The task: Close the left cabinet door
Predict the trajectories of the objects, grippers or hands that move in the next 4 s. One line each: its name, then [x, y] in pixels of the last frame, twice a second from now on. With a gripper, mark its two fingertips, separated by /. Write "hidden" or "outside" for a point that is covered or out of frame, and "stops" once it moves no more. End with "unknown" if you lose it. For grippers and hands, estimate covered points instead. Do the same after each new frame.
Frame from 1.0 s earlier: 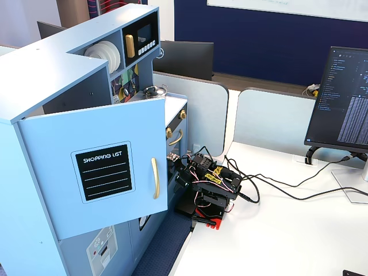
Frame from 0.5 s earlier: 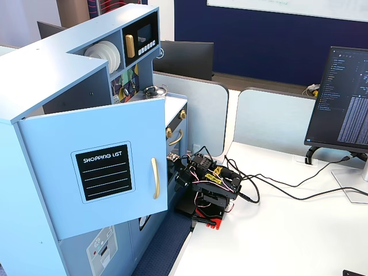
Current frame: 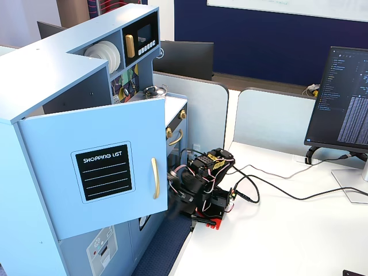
blue cabinet door with shopping list: [99, 165] [99, 165] [99, 165] [90, 159] [81, 154] [74, 150] stops
black robot gripper: [166, 216]/[171, 220] [185, 233]/[193, 237] [161, 236]/[169, 241] [139, 213]/[145, 219] [117, 190]/[120, 197] [105, 174]/[107, 181] [136, 184]/[139, 189] [168, 184]/[174, 191] [168, 185]/[174, 192]

